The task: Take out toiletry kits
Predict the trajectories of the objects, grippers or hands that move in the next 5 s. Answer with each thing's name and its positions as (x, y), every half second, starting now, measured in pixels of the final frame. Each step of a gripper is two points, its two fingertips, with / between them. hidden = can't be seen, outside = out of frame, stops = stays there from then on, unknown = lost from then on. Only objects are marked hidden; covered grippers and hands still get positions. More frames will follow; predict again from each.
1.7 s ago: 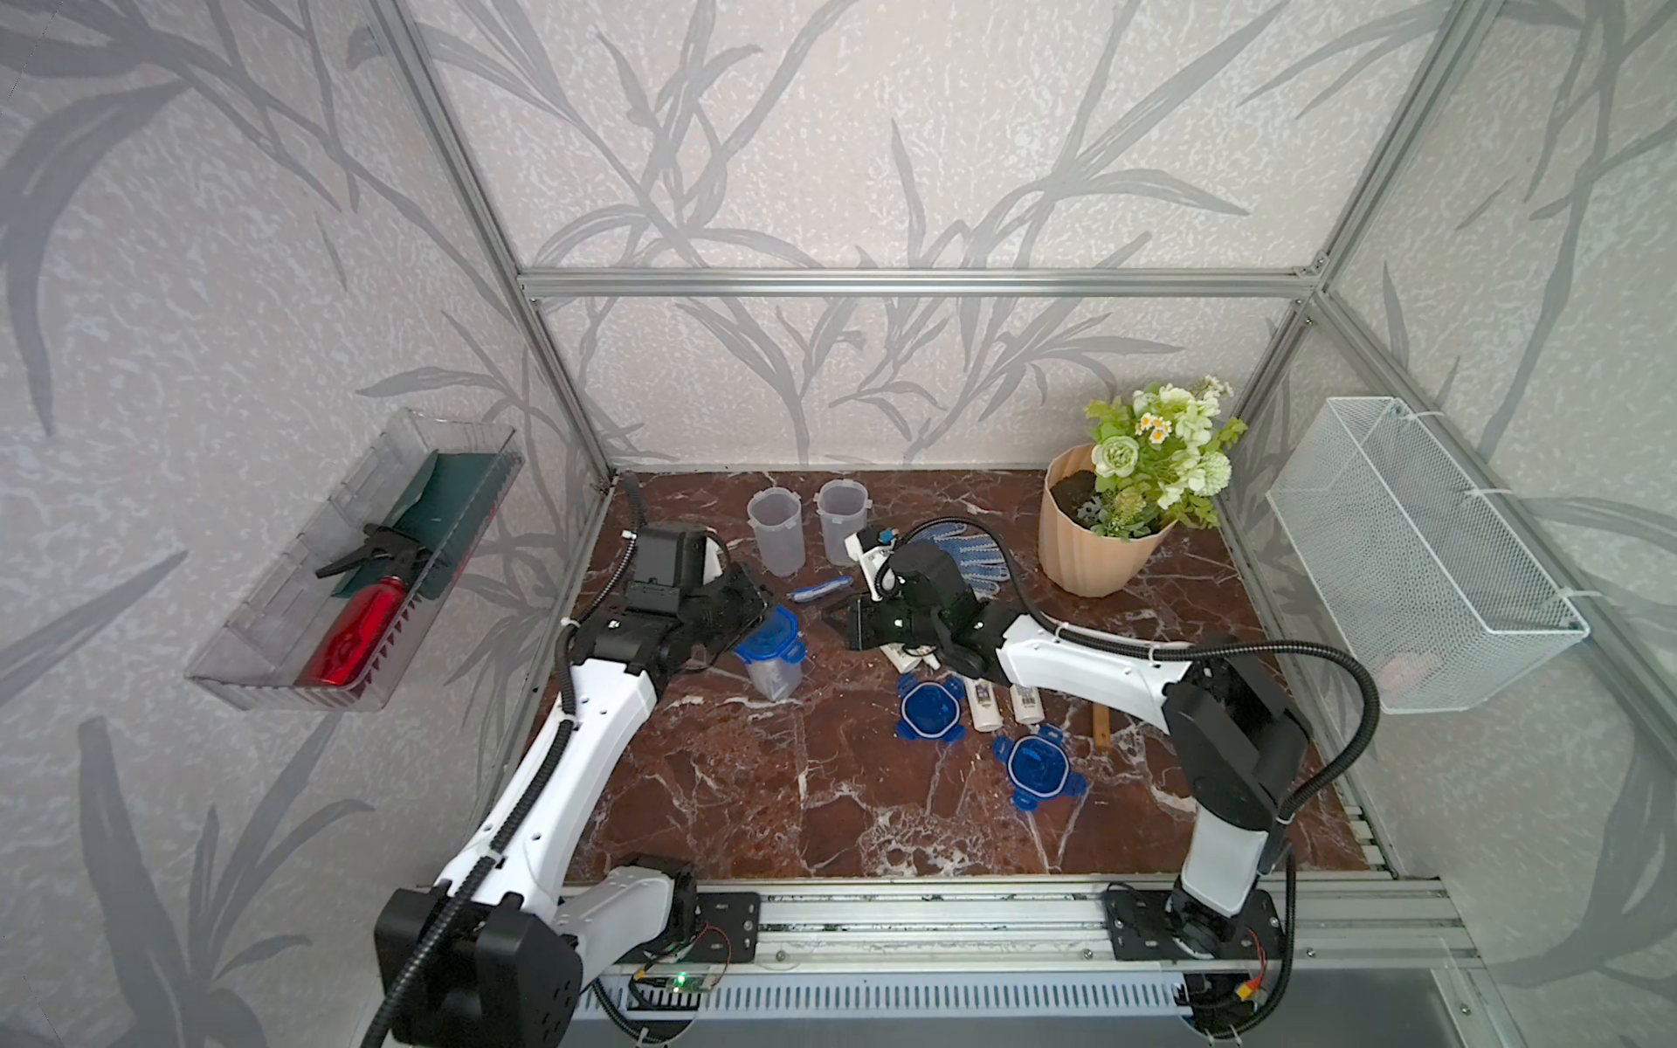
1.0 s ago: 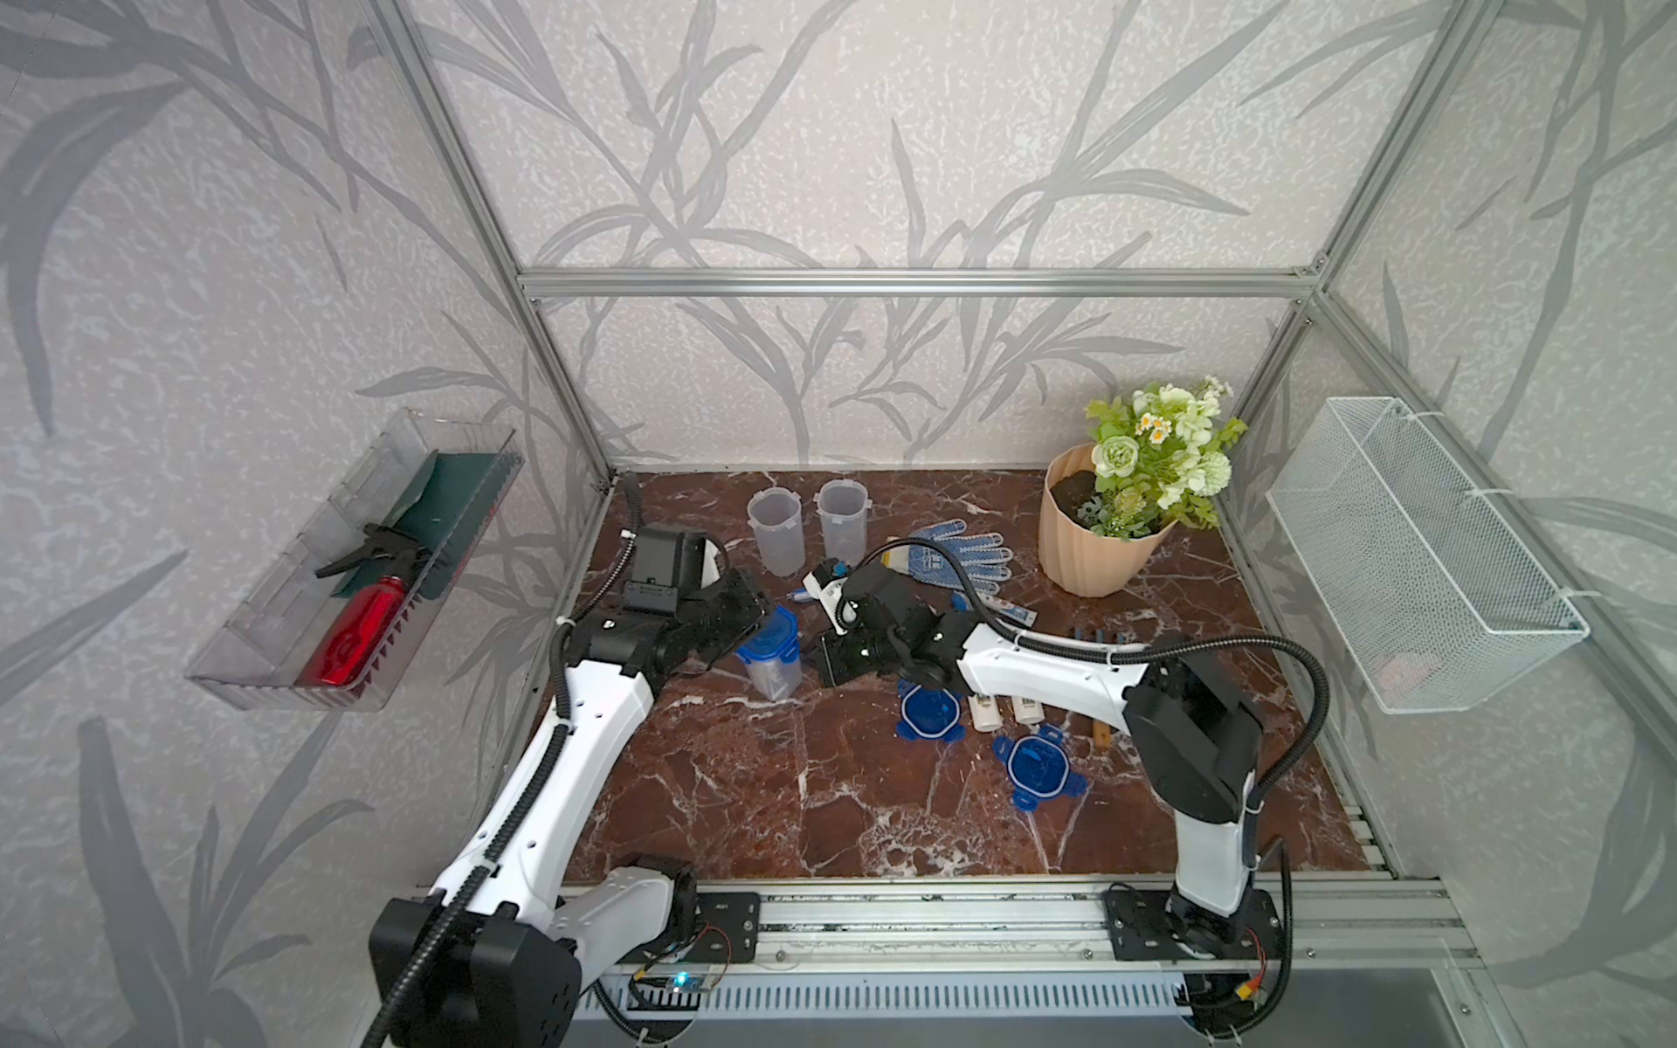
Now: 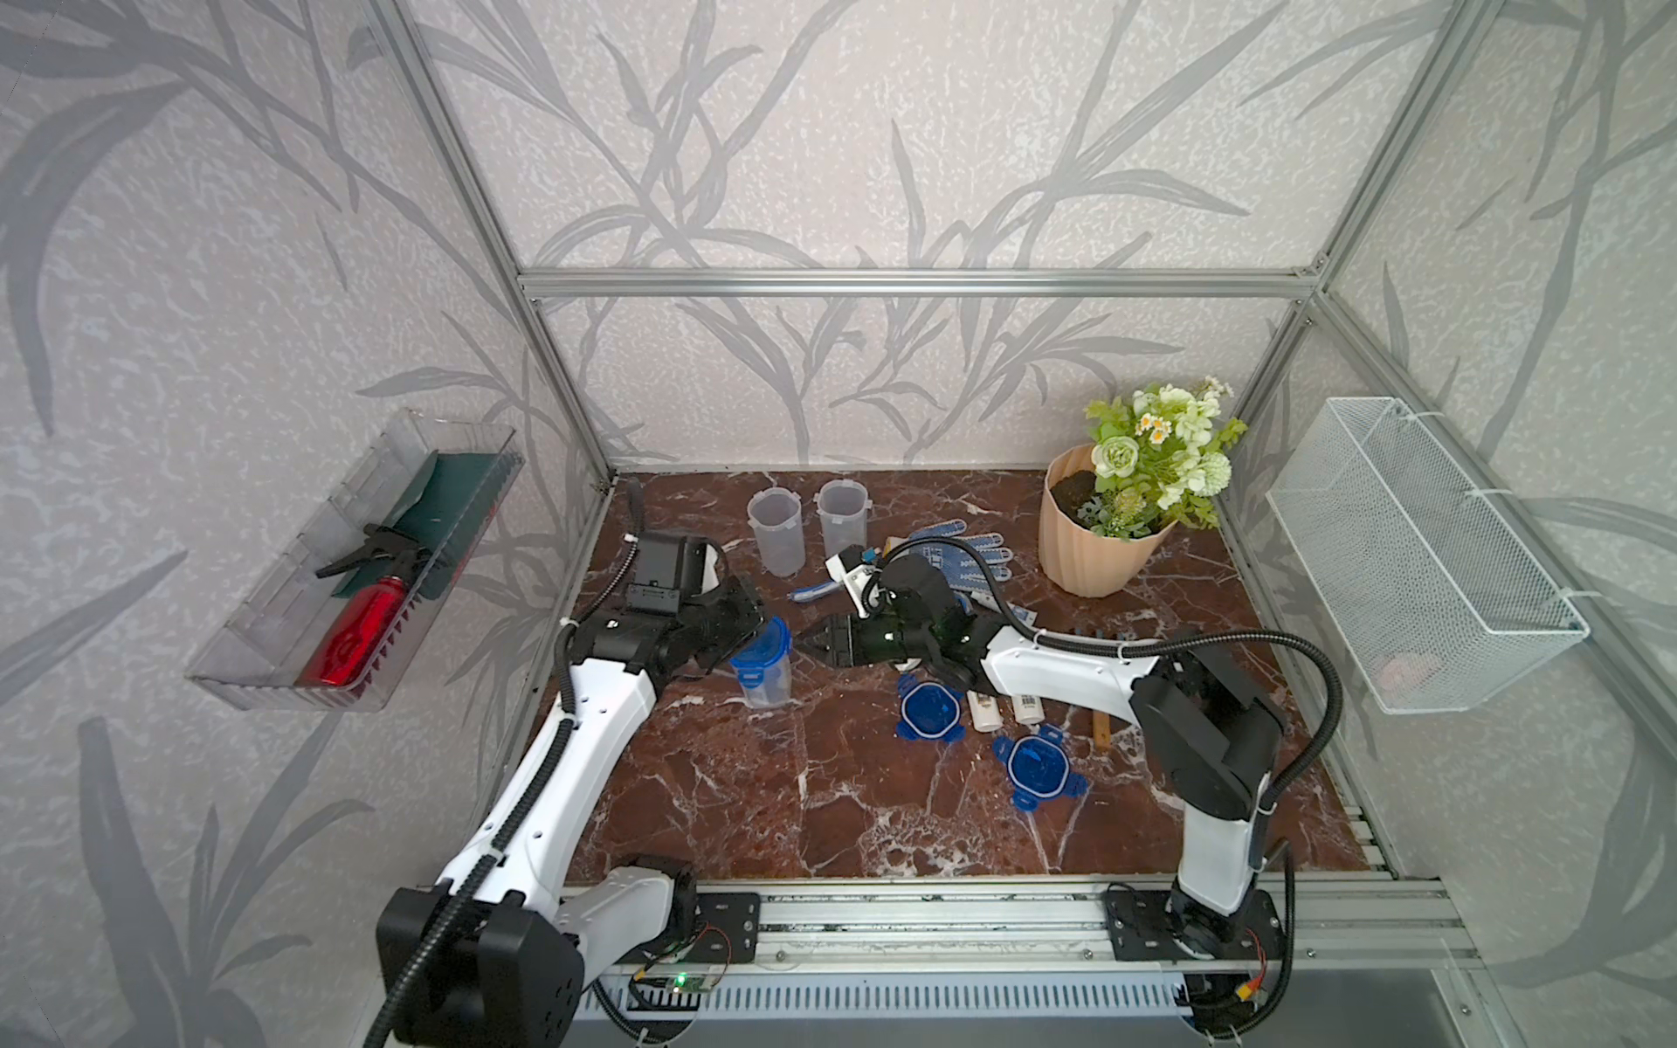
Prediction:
robot's right gripper: (794, 645)/(806, 643) (775, 652)/(789, 656) (771, 649)/(781, 654) (776, 648)/(783, 653) (778, 641)/(784, 644) (781, 629)/(789, 632) (774, 652)/(784, 657) (771, 650)/(778, 656) (776, 651)/(780, 657) (778, 649)/(783, 655) (783, 600)/(782, 601)

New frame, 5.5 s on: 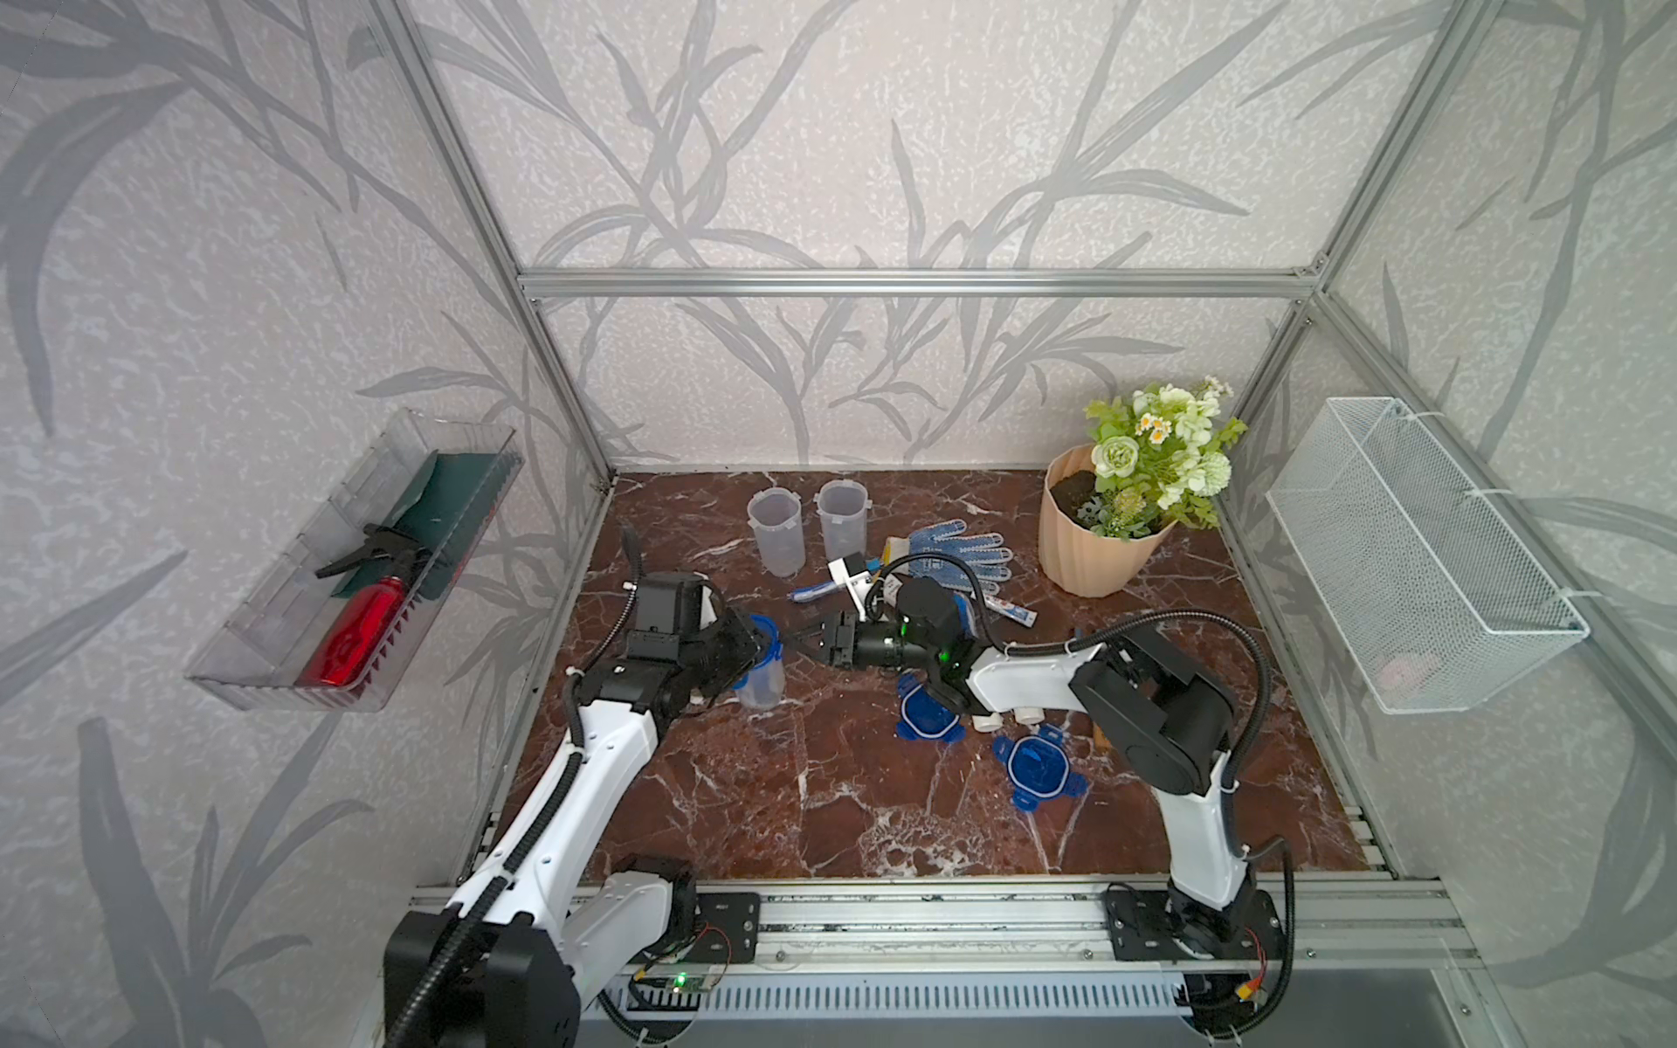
clear container with blue lid: (757, 663) (757, 663) (755, 665) (758, 667) (785, 678) (813, 688) (843, 695) (849, 697) (847, 701) (827, 712) (784, 686)
robot's left gripper: (764, 641)/(764, 641) (764, 641)/(764, 641) (763, 643)/(763, 643) (762, 645)/(763, 645) (762, 644)/(762, 644) (751, 697)/(751, 696) (749, 690)/(749, 690) (727, 681)/(767, 640) (716, 682)/(759, 633) (709, 680)/(751, 629) (710, 653)/(740, 619)
robot's right gripper: (780, 639)/(789, 643) (769, 650)/(778, 654) (769, 651)/(775, 656) (773, 651)/(778, 656) (775, 649)/(780, 654) (776, 608)/(776, 609) (783, 631)/(793, 626) (824, 685)/(863, 627) (824, 712)/(851, 654) (793, 725)/(811, 687) (750, 691)/(770, 652)

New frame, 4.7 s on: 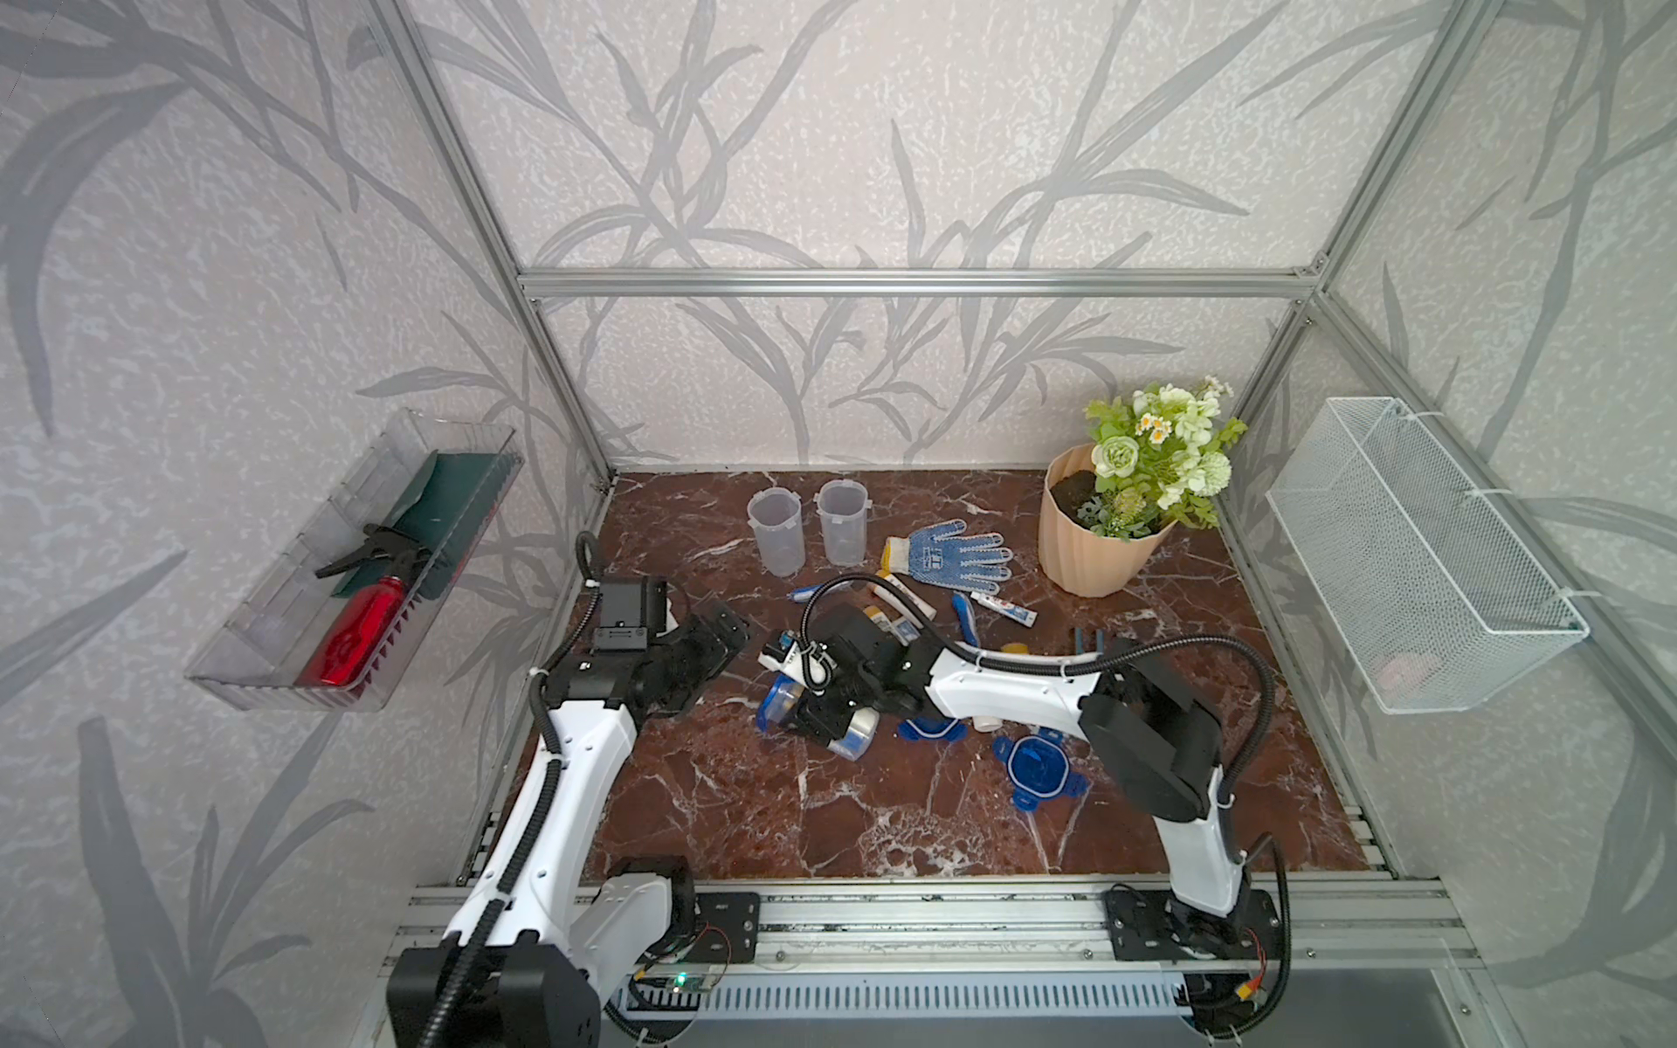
clear container with blue lid: (815, 718) (774, 682) (758, 676) (763, 678) (767, 681) (765, 681) (765, 681) (764, 679) (763, 676) (754, 676) (742, 674)
robot's left gripper: (709, 677)/(751, 627) (703, 633)/(726, 608) (724, 633)/(724, 633) (749, 651)/(749, 650) (754, 661)/(754, 661) (753, 646)/(753, 646) (728, 670)/(728, 670) (718, 692)/(718, 692) (723, 656)/(723, 656) (723, 631)/(723, 631) (720, 603)/(720, 603)
robot's right gripper: (782, 724)/(801, 685) (736, 680)/(757, 642) (724, 676)/(744, 639) (725, 684)/(754, 635) (760, 705)/(791, 658) (791, 689)/(828, 644) (801, 618)/(801, 618) (796, 633)/(796, 633) (790, 662)/(790, 662) (778, 699)/(778, 699) (743, 711)/(743, 710)

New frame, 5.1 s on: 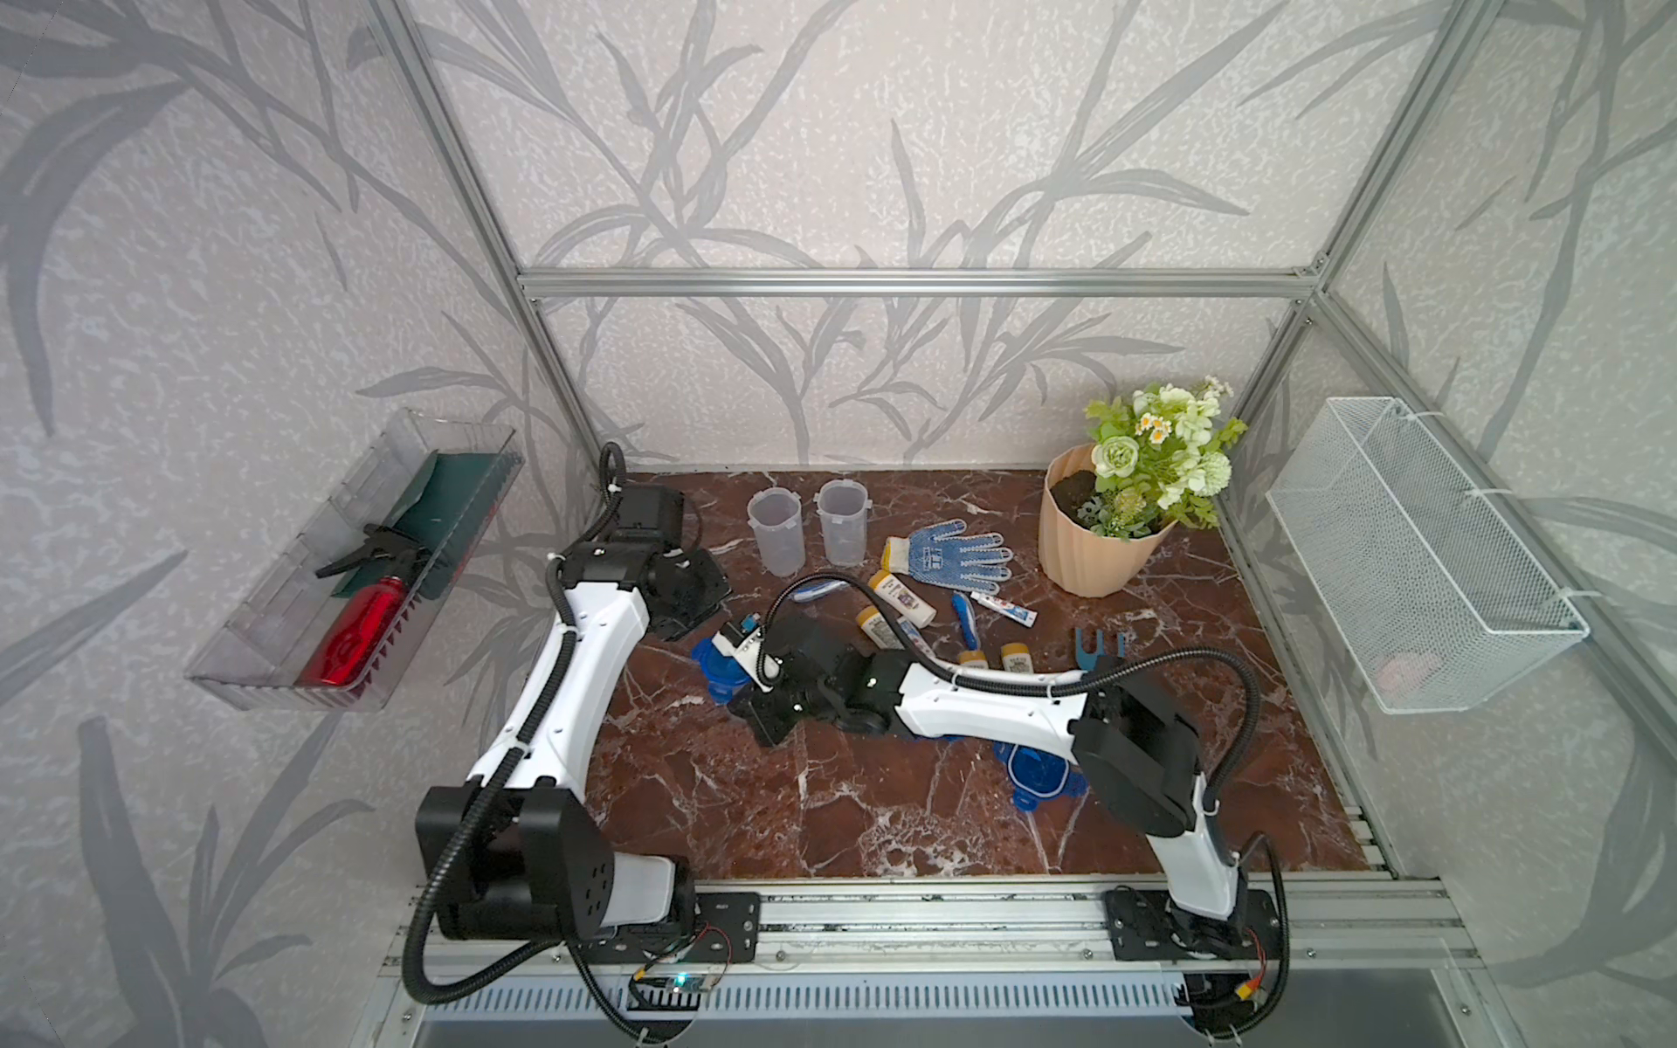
robot's left gripper: (717, 603)/(717, 603) (722, 610)/(722, 610) (741, 646)/(741, 646) (747, 649)/(748, 649) (746, 652)/(746, 652) (748, 652)/(748, 652) (749, 656)/(749, 656) (746, 655)/(746, 655) (745, 656)/(745, 656) (722, 631)/(722, 631) (709, 627)/(709, 627)
robot's right gripper: (728, 710)/(728, 710) (773, 726)/(778, 722) (784, 670)/(797, 667) (758, 674)/(768, 673) (754, 675)/(761, 676) (754, 675)/(760, 677) (755, 676)/(761, 677) (762, 658)/(766, 656) (763, 644)/(767, 637) (789, 641)/(802, 632) (773, 637)/(775, 635)

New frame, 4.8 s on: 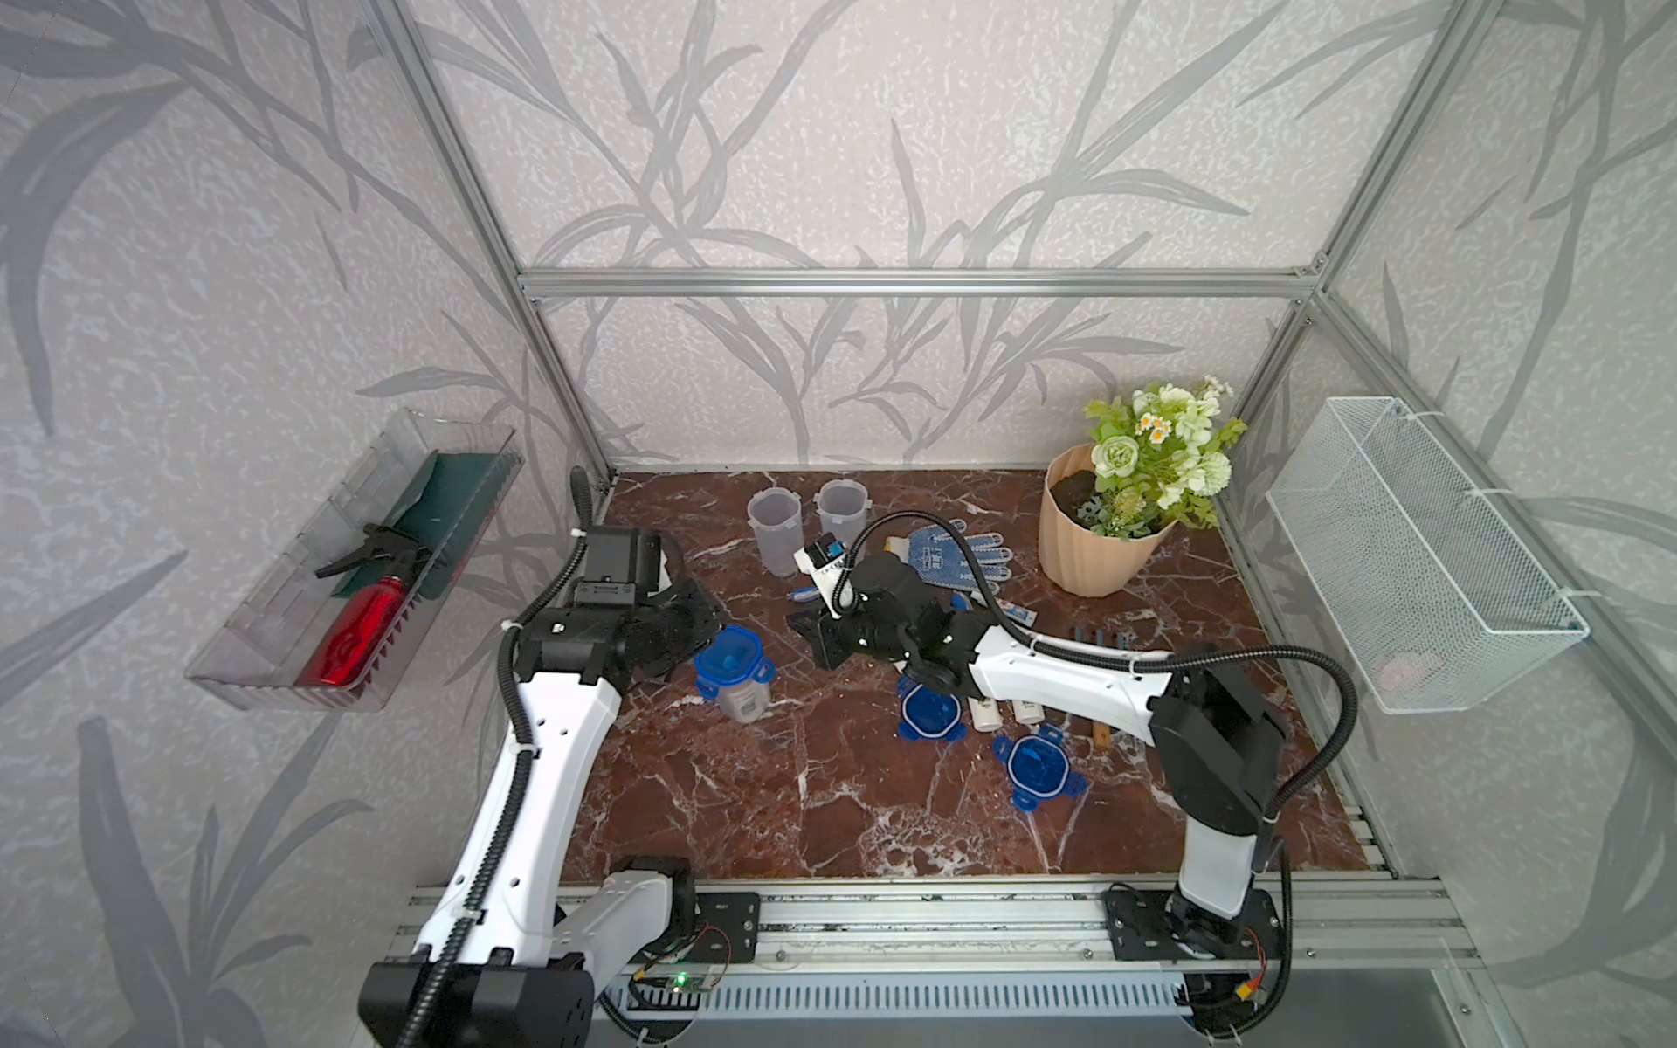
robot's left gripper: (716, 622)/(716, 622) (706, 628)/(706, 628) (704, 633)/(704, 633) (699, 636)/(699, 636) (719, 641)/(720, 641) (736, 664)/(736, 664) stops
robot's right gripper: (786, 623)/(789, 621) (770, 665)/(772, 662) (734, 707)/(736, 704) (729, 740)/(731, 736) (785, 671)/(797, 664) (758, 685)/(768, 683) (755, 688)/(764, 688) (751, 683)/(759, 685) (752, 681)/(759, 683) stops

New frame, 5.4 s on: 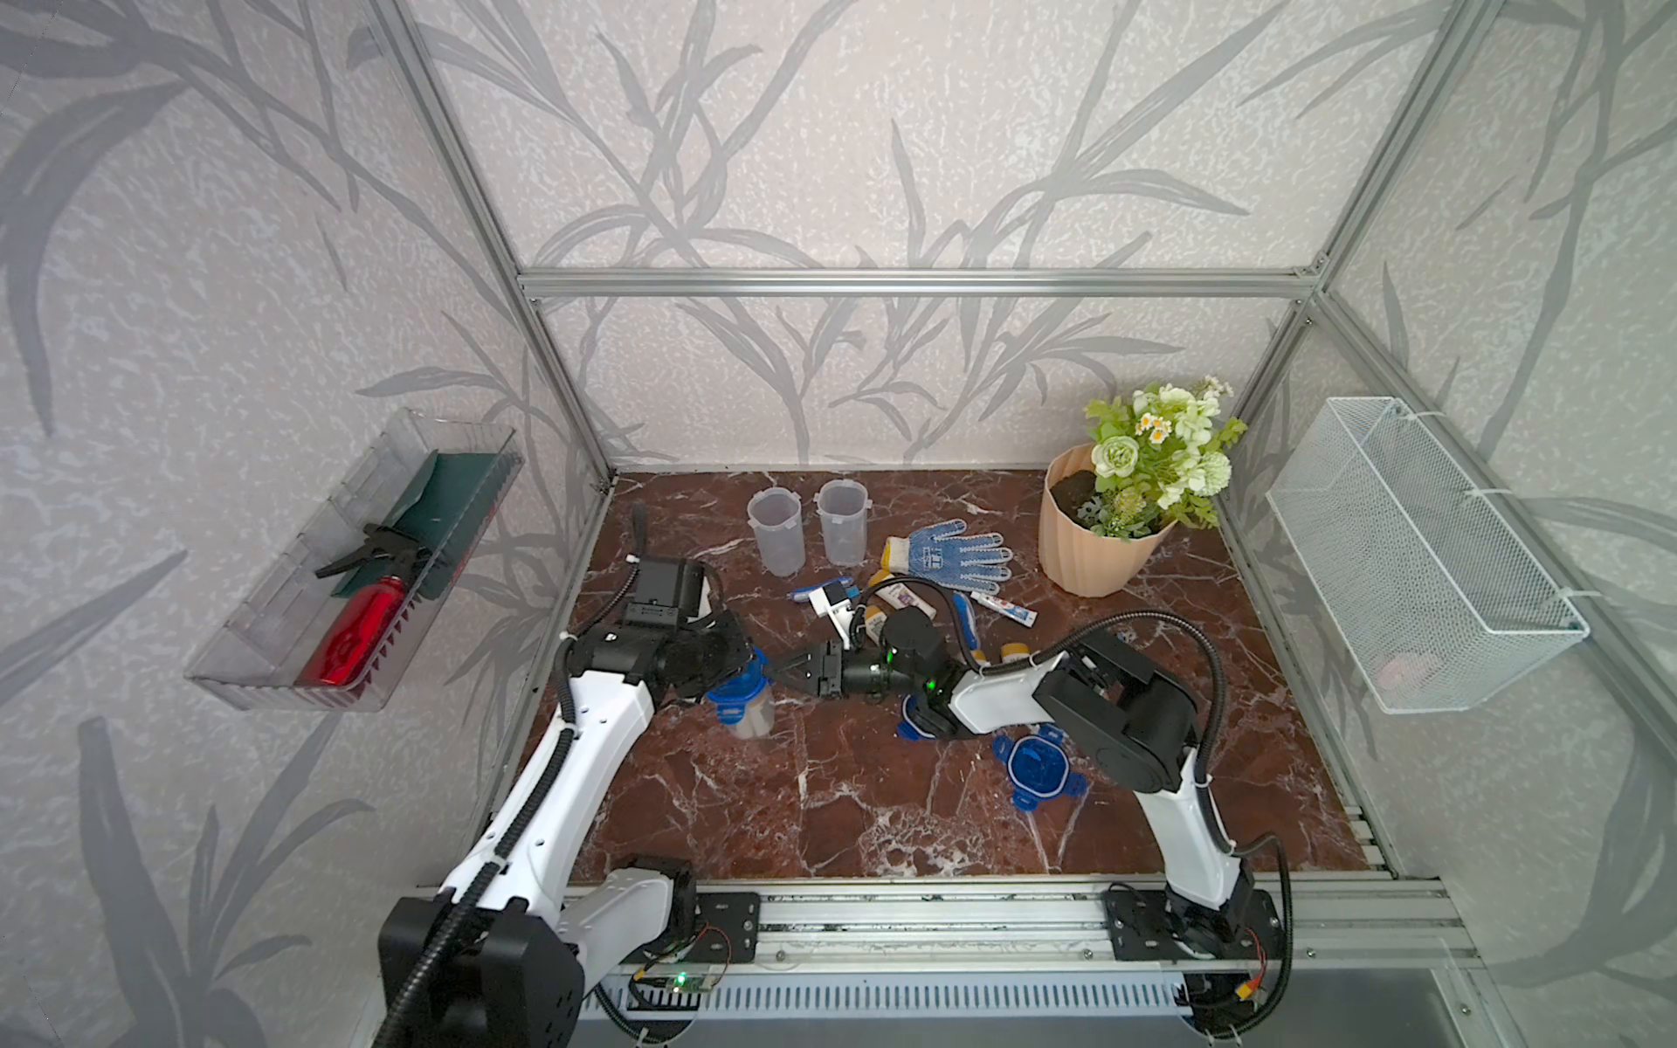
robot's left gripper: (746, 658)/(746, 658) (751, 657)/(751, 657) (757, 655)/(757, 655) (763, 654)/(763, 654) (764, 654)/(764, 654) (766, 657)/(766, 657) (760, 666)/(760, 666) (770, 679)/(770, 679) stops
robot's right gripper: (765, 669)/(771, 672) (770, 665)/(776, 668) (775, 661)/(782, 664) (785, 609)/(786, 608) (792, 625)/(797, 624) (795, 654)/(804, 653) (794, 662)/(803, 662) (787, 673)/(796, 673) (774, 689)/(782, 690) (774, 683)/(780, 688) (781, 676)/(786, 684)

